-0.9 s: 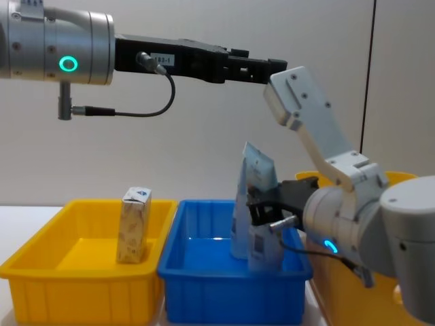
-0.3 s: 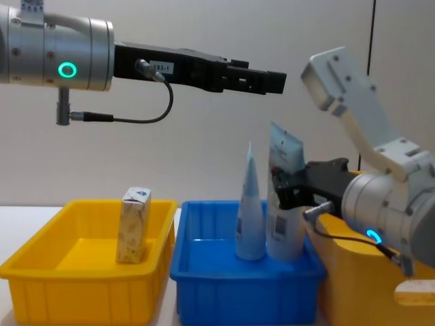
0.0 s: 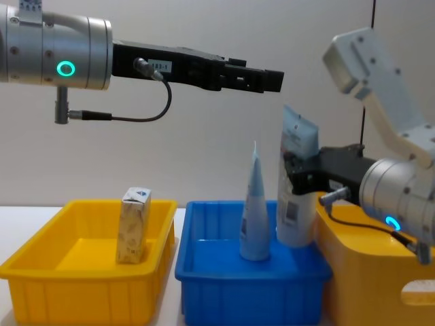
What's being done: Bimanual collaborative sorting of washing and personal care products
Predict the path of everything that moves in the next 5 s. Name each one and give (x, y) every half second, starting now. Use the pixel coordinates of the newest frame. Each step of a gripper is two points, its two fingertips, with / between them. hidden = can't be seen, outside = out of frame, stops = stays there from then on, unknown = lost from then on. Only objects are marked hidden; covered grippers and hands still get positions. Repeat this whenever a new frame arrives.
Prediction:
light blue and white tube: (298, 179) (311, 136) (335, 102) (349, 117) (363, 133) (377, 148) (374, 187) (370, 227) (367, 266) stops
right gripper: (286, 164)/(301, 157) (302, 120)/(317, 114) (327, 86)/(342, 81) (340, 101)/(355, 96) (354, 116)/(367, 111) (367, 131)/(380, 126) (362, 137)/(386, 127) (358, 143)/(393, 128) (353, 149)/(399, 129) (336, 146)/(379, 127) (320, 143)/(358, 125)

